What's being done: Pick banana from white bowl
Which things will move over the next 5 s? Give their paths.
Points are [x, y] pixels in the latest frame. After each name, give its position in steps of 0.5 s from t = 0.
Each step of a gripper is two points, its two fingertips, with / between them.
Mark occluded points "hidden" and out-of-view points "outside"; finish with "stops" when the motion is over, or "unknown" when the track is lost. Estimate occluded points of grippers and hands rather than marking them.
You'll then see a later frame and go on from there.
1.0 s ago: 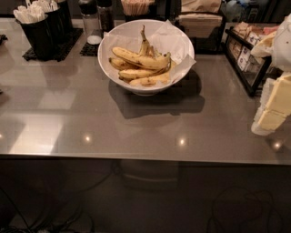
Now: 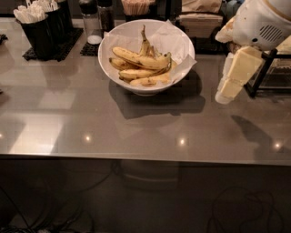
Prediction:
spotted yellow banana: [141, 59] [141, 59] [141, 59] [141, 59] [141, 59] [141, 59] [141, 59] [141, 59] [141, 59] [141, 58] [141, 52]
robot gripper with yellow fingers: [222, 100]/[218, 39] [209, 95]/[205, 38] [196, 91]/[192, 37] [183, 85]/[180, 35] [172, 79]/[170, 32] [167, 74]/[166, 43] [159, 70]/[159, 47] [152, 68]/[151, 47] [146, 68]/[147, 50] [144, 71]/[147, 54] [147, 66]/[149, 50]

